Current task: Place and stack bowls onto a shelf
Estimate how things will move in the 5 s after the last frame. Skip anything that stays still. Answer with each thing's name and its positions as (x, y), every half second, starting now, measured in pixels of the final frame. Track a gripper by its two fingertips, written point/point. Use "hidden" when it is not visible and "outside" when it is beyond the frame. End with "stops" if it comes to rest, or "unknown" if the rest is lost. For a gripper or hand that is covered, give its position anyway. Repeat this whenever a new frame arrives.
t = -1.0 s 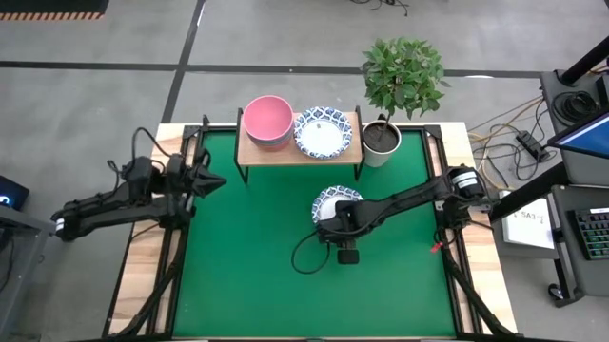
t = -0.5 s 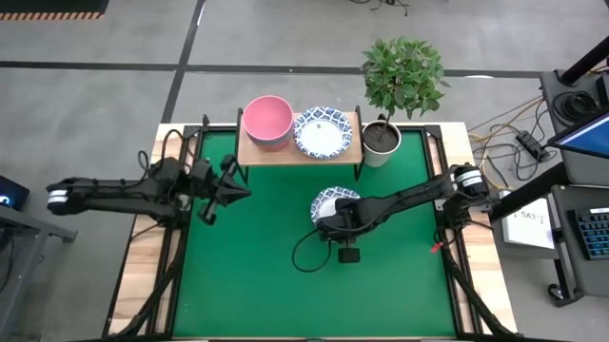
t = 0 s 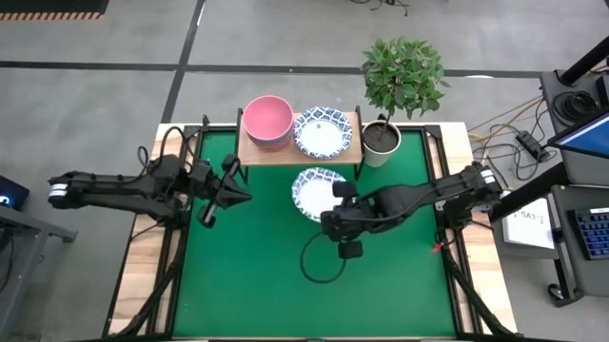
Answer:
blue and white patterned plate: (319, 195) (319, 156) (323, 130) stops
robot's left gripper: (250, 197)/(250, 197) (250, 199)/(250, 199) (250, 199)/(250, 199) (250, 199)/(250, 199) (253, 211)/(253, 211) (249, 224)/(249, 224) (238, 213)/(238, 213) (230, 205)/(230, 205) (232, 206)/(232, 206) stops
robot's right gripper: (330, 222)/(330, 222) (329, 184)/(329, 184) (329, 153)/(329, 153) (328, 153)/(328, 148) (324, 186)/(324, 186) (333, 208)/(333, 208) (352, 205)/(352, 204) (362, 200)/(362, 200) (373, 205)/(373, 205) (380, 216)/(380, 216) (387, 214)/(387, 214)

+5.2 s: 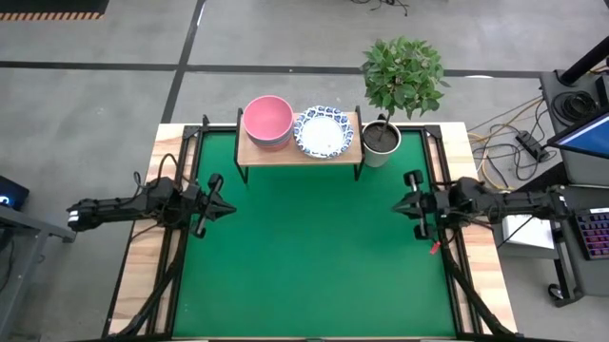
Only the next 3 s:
robot's right gripper: (386, 211)/(386, 210) (380, 222)/(380, 222) (386, 214)/(386, 214) (383, 195)/(383, 195) stops

